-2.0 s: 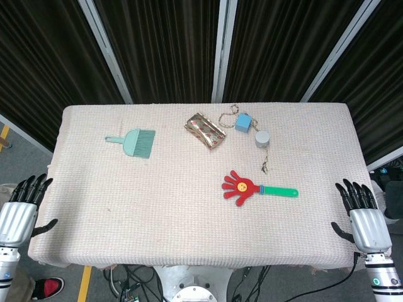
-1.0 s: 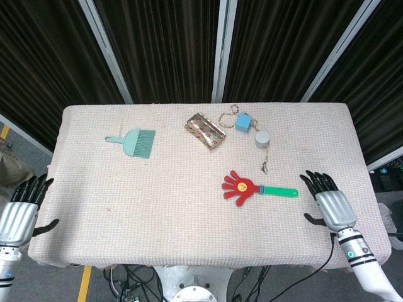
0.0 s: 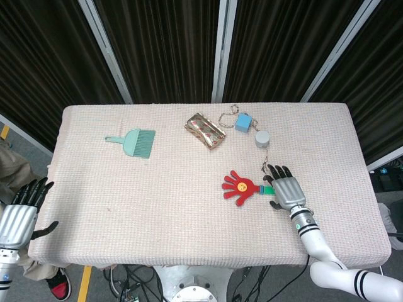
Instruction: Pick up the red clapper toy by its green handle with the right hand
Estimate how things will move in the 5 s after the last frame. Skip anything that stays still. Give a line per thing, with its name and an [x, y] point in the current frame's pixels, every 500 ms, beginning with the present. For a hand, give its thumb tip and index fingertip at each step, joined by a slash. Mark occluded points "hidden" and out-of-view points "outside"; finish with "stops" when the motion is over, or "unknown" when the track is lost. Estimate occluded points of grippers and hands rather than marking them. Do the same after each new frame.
red hand-shaped clapper toy with green handle: [255, 189] [255, 189] [255, 189] [254, 189] [253, 187] [252, 180] [252, 172] [251, 164] [248, 172] [245, 180] [265, 160]
right robot hand: [271, 202]/[264, 178] [270, 199]/[264, 181] [269, 196]/[266, 185] [269, 193]/[265, 183] [268, 188]/[263, 178] [267, 185]/[263, 175] [267, 181]/[264, 170] [268, 177]/[266, 163] [267, 182]/[264, 169] [267, 187]/[262, 174] [279, 182]/[277, 167]

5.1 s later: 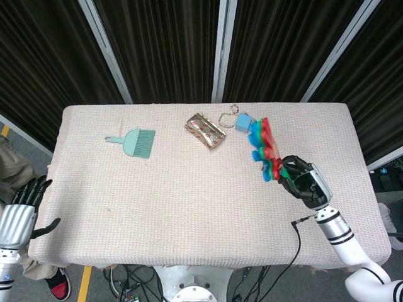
red hand-shaped clapper toy with green handle: [271, 155] [268, 151] [261, 173] [270, 158] [297, 141] [269, 162] [259, 175] [262, 169] [264, 173] [253, 188] [250, 193]
left robot hand: [60, 219]/[52, 181] [62, 220]/[55, 182] [61, 219]/[54, 181] [62, 219]/[55, 181] [63, 220]/[57, 181] [65, 220]/[59, 182] [66, 220]/[60, 182] stops
right robot hand: [281, 181]/[280, 165] [282, 177]/[279, 165] [280, 181]/[275, 169] [286, 173]/[284, 159] [300, 168]/[303, 155] [287, 178]/[284, 164] [278, 183]/[274, 171] [280, 183]/[276, 169] [282, 186]/[278, 172] [273, 194]/[268, 183] [268, 199]/[263, 187]

